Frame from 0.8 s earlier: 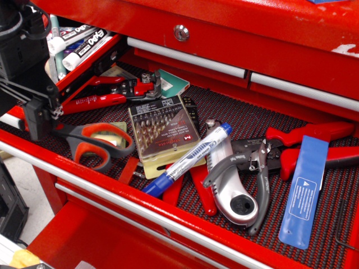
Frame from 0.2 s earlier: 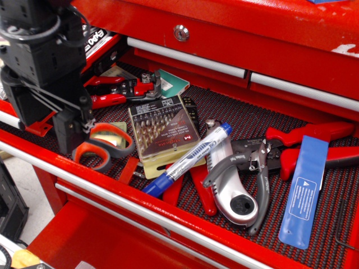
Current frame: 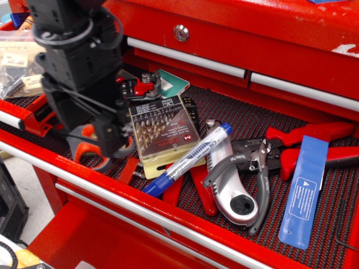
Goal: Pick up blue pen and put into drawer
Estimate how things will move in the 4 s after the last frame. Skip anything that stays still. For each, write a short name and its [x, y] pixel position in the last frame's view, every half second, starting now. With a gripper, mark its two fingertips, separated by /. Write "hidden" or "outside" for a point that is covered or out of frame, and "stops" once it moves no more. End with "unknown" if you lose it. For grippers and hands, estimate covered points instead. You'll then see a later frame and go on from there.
blue and white marker pen: [186, 161] [186, 161] [186, 161] [186, 161] [186, 161] [191, 161] [198, 161] [150, 110] [101, 59]
black robot gripper: [109, 156]/[69, 129] [145, 151]/[109, 126] [169, 149]/[135, 126] [181, 156]/[149, 132] [190, 168]/[158, 144] [193, 178]/[169, 159] [195, 187]/[182, 174] [145, 134]/[133, 120] [96, 80]/[85, 67]

